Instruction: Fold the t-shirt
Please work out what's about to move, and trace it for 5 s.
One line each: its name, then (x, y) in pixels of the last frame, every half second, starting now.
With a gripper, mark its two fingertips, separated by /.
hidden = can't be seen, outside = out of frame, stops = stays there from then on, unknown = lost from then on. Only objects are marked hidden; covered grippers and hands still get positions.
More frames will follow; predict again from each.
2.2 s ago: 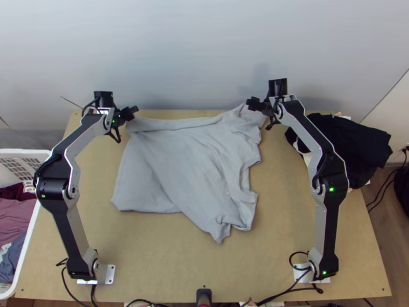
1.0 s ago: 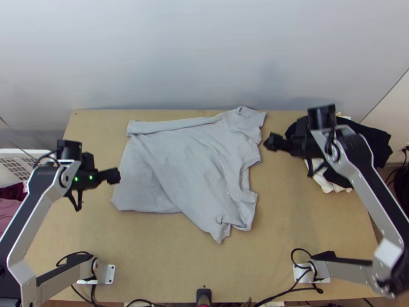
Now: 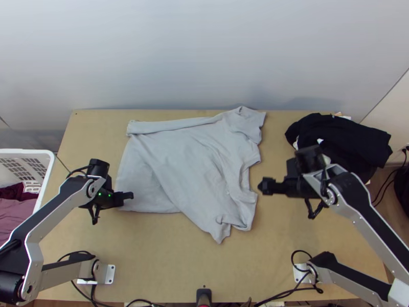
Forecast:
light grey t-shirt: (194, 167) (194, 167) (195, 166) (195, 159) (195, 153) (195, 153) (195, 154) (195, 154) (198, 160) (202, 167) (204, 173)
robot's left gripper: (116, 206)/(122, 204) (120, 197)/(120, 197) (119, 188)/(119, 188) (114, 169)/(114, 169) (116, 160)/(116, 160) (118, 160)/(118, 160) (117, 159)/(117, 159) (116, 161)/(116, 161) (109, 172)/(109, 172) (106, 197)/(106, 197) (110, 200)/(110, 200)
robot's right gripper: (257, 185)/(279, 187) (243, 219)/(264, 218) (242, 218)/(245, 218) (250, 173)/(251, 173) (255, 156)/(271, 163) (254, 168)/(270, 176) (254, 181)/(271, 182) (254, 179)/(256, 179) (272, 185)/(272, 185) (282, 209)/(286, 208) (269, 208)/(290, 207)

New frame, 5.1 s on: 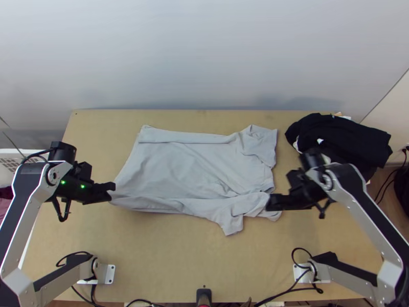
light grey t-shirt: (204, 174) (204, 174) (204, 174) (203, 176) (202, 196) (202, 198) (202, 199) (202, 199) (202, 199) (202, 199) (197, 195)
robot's left gripper: (110, 199)/(110, 199) (112, 196)/(112, 196) (112, 192)/(112, 192) (104, 192)/(104, 192) (118, 228)/(118, 228) (105, 224)/(123, 228) (106, 166)/(125, 160) (122, 144)/(140, 137) (131, 148)/(147, 143) (139, 140)/(139, 140) (131, 130)/(131, 130)
robot's right gripper: (265, 209)/(285, 208) (244, 209)/(262, 209) (249, 201)/(249, 201) (265, 211)/(265, 211) (271, 253)/(271, 253) (265, 253)/(282, 239) (254, 183)/(274, 180) (254, 126)/(276, 128) (253, 121)/(275, 123) (255, 126)/(276, 129) (259, 125)/(278, 127)

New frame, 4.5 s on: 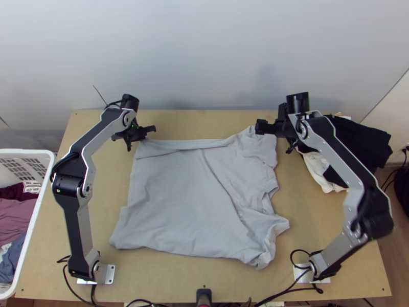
light grey t-shirt: (202, 199) (197, 195) (196, 195) (196, 194) (196, 194) (194, 192) (190, 184) (184, 171) (183, 171) (184, 178) (184, 184)
robot's left gripper: (139, 139)/(139, 139) (130, 130)/(130, 130) (129, 127)/(129, 127) (130, 126)/(130, 126) (129, 126)/(129, 126) (129, 123)/(129, 123) (125, 113)/(125, 113) (120, 98)/(120, 98) (118, 107)/(118, 107) (113, 130)/(113, 130) (106, 158)/(106, 158)
robot's right gripper: (255, 126)/(276, 129) (259, 125)/(278, 127) (261, 126)/(275, 127) (264, 125)/(265, 125) (260, 130)/(273, 132) (262, 118)/(262, 118) (262, 100)/(262, 100) (263, 86)/(263, 86) (257, 98)/(257, 98) (258, 126)/(258, 126) (262, 158)/(263, 158)

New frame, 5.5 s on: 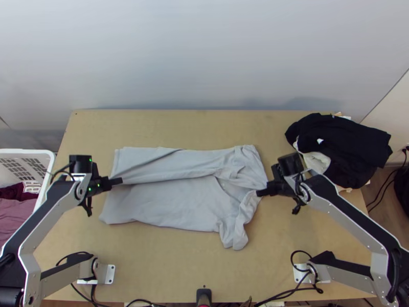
light grey t-shirt: (185, 189) (185, 190) (185, 190) (186, 190) (187, 190) (188, 189) (188, 188) (188, 182) (187, 176) (188, 169) (189, 166)
robot's left gripper: (107, 183)/(107, 183) (96, 192)/(113, 188) (91, 209)/(111, 208) (96, 219)/(113, 218) (107, 213)/(107, 213) (106, 207)/(106, 207) (106, 208)/(106, 208) (105, 207)/(105, 207) (100, 184)/(100, 184) (100, 149)/(100, 149) (112, 142)/(116, 140)
robot's right gripper: (269, 184)/(269, 184) (265, 185)/(286, 180) (261, 191)/(283, 189) (257, 197)/(279, 194) (244, 218)/(264, 213) (231, 242)/(249, 232) (231, 232)/(239, 226) (251, 225)/(251, 225) (253, 196)/(253, 196) (258, 161)/(258, 161) (254, 151)/(267, 158)

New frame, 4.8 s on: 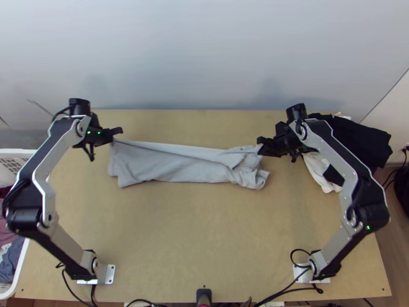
robot's left gripper: (110, 140)/(110, 140) (107, 149)/(125, 143) (104, 163)/(124, 159) (110, 168)/(128, 164) (112, 170)/(129, 167) (111, 171)/(129, 167) (110, 172)/(128, 168) (110, 171)/(128, 167) (112, 171)/(127, 168) (120, 168)/(121, 168) (121, 151)/(122, 151)
robot's right gripper: (259, 153)/(261, 154) (254, 149)/(269, 159) (237, 145)/(255, 151) (217, 158)/(236, 157) (207, 177)/(226, 173) (217, 151)/(236, 150) (221, 152)/(241, 152) (237, 158)/(256, 158) (233, 165)/(253, 164) (218, 157)/(238, 155) (194, 168)/(212, 166)

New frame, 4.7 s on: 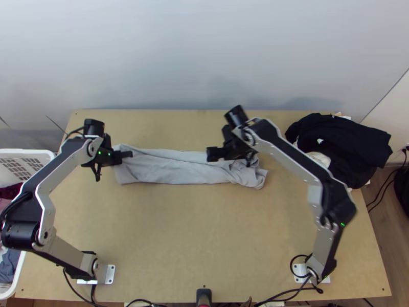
light grey t-shirt: (189, 166) (191, 163) (193, 160) (206, 160) (221, 162) (231, 166) (232, 167) stops
robot's left gripper: (119, 162)/(120, 162) (126, 145)/(127, 145) (144, 130)/(145, 130) (177, 128)/(178, 128) (230, 148)/(231, 149) (260, 162)/(261, 162) (245, 160)/(262, 168) (198, 145)/(218, 148) (190, 159)/(209, 163) (187, 162)/(206, 165) (185, 158)/(204, 161)
robot's right gripper: (207, 160)/(226, 158) (193, 173)/(211, 170) (195, 171)/(213, 169) (218, 137)/(236, 142) (258, 130)/(275, 141) (269, 138)/(285, 150) (267, 140)/(283, 152) (239, 150)/(256, 157) (241, 169)/(259, 175) (251, 164)/(269, 171) (232, 181)/(250, 185)

